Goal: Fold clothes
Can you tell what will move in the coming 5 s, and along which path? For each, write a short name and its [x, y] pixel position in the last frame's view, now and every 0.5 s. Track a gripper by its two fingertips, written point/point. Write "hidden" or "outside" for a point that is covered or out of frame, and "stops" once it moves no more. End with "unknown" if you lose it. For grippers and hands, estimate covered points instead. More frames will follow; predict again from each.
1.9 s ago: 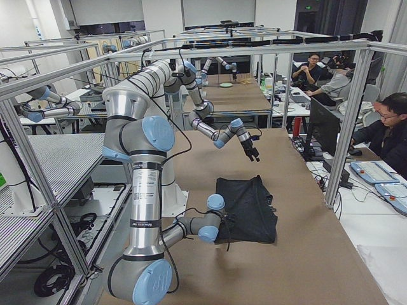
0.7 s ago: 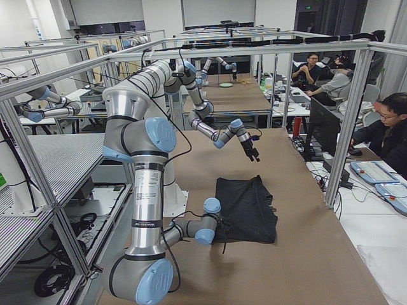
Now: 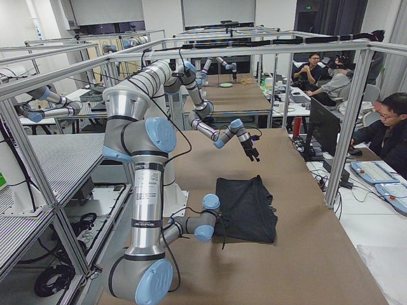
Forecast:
black garment: [245, 210] [238, 208] [232, 207] [226, 205] stops
left gripper: [214, 231]/[212, 233] [206, 217]/[204, 218] [201, 213]/[198, 215] [196, 209]/[193, 211] [202, 210]/[198, 213] [208, 213]/[205, 214] [214, 215]/[212, 216] stops
right gripper: [252, 161]/[259, 161] [253, 161]/[259, 161] [252, 161]/[258, 162] [252, 162]/[258, 163] [245, 165]/[250, 166] [238, 168]/[241, 170] [231, 172]/[233, 173] [229, 173]/[232, 173] [228, 174]/[230, 173] [228, 173]/[230, 172] [232, 173]/[234, 172]

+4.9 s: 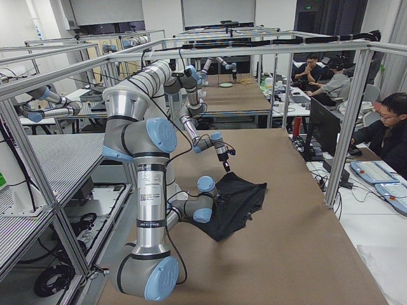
black garment: [226, 205] [234, 206] [241, 207] [248, 207] [254, 207] stops
left gripper: [214, 215]/[212, 217] [214, 216]/[212, 217] [214, 216]/[211, 218] [214, 216]/[211, 218] [214, 216]/[211, 217] [226, 212]/[224, 213] [244, 208]/[242, 209] [261, 203]/[260, 204] [275, 207]/[273, 208] [285, 215]/[283, 216] [287, 217]/[285, 219]
right gripper: [228, 172]/[230, 172] [242, 175]/[244, 175] [257, 179]/[259, 178] [270, 181]/[272, 180] [280, 183]/[282, 182] [280, 178]/[282, 177] [277, 170]/[278, 170] [273, 163]/[275, 162] [271, 160]/[273, 159] stops

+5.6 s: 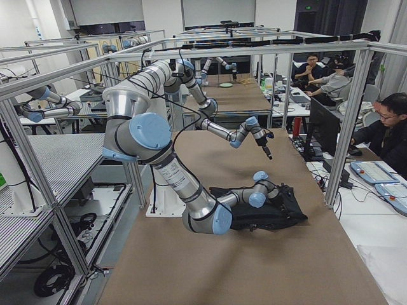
left gripper: [289, 217]/[287, 219] [299, 225]/[298, 226] [306, 237]/[304, 238] [298, 228]/[296, 230] [289, 220]/[287, 221] [282, 216]/[281, 217] [283, 225]/[281, 226] [284, 233]/[282, 235] [280, 226]/[278, 227] [274, 219]/[271, 220] [265, 215]/[263, 215]

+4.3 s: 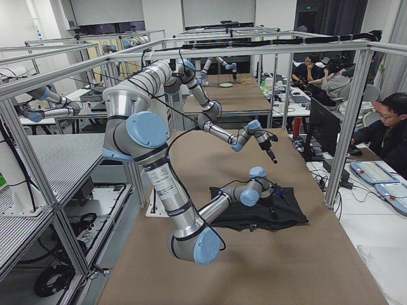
left gripper: [278, 221]/[275, 222] [269, 217]/[267, 218] [261, 212]/[258, 213] [256, 215]/[254, 216] [253, 219]/[250, 220] [246, 223]/[243, 224] [231, 226]/[227, 228] [219, 228]/[215, 230] [213, 227]/[209, 229] [207, 226]/[203, 228] [205, 228]/[202, 230]

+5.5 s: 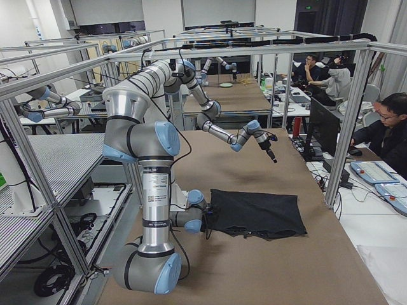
left gripper: [203, 230]/[201, 231] [207, 224]/[205, 225] [212, 218]/[210, 219] [214, 212]/[212, 214] [214, 208]/[212, 209] [214, 206]/[212, 207] [214, 206]/[212, 207] [214, 206]/[212, 207] [214, 206]/[212, 207] [214, 206]/[212, 207] [208, 204]/[206, 206]
right gripper: [275, 163]/[277, 162] [275, 164]/[277, 162] [275, 164]/[277, 163] [268, 164]/[271, 163] [250, 166]/[254, 165] [234, 172]/[239, 171] [222, 184]/[227, 182] [219, 185]/[223, 184] [218, 185]/[221, 184] [217, 185]/[219, 184] [214, 181]/[216, 180]

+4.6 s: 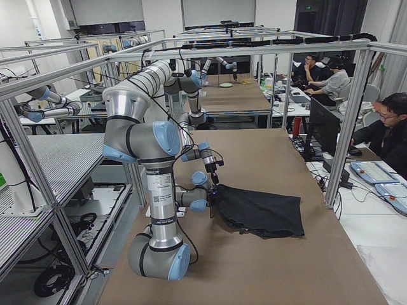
black garment: [259, 212] [250, 211] [240, 211] [236, 211] [241, 211] [245, 210] [248, 211] [251, 212] [254, 213] [255, 214] [256, 215]
left gripper: [214, 206]/[212, 207] [206, 204]/[204, 205] [199, 202]/[197, 203] [201, 200]/[200, 201] [218, 197]/[216, 198] [231, 198]/[229, 199] [241, 199]/[239, 201] [251, 202]/[249, 203] [259, 204]/[257, 205] [263, 207]/[261, 208] [262, 211]/[260, 213]
right gripper: [216, 185]/[218, 184] [213, 179]/[215, 179] [210, 174]/[212, 173] [210, 169]/[212, 169] [218, 168]/[220, 167] [236, 168]/[238, 168] [248, 172]/[249, 171] [257, 176]/[259, 175] [261, 178]/[262, 177] [264, 179]/[266, 178] [266, 180]/[268, 179]

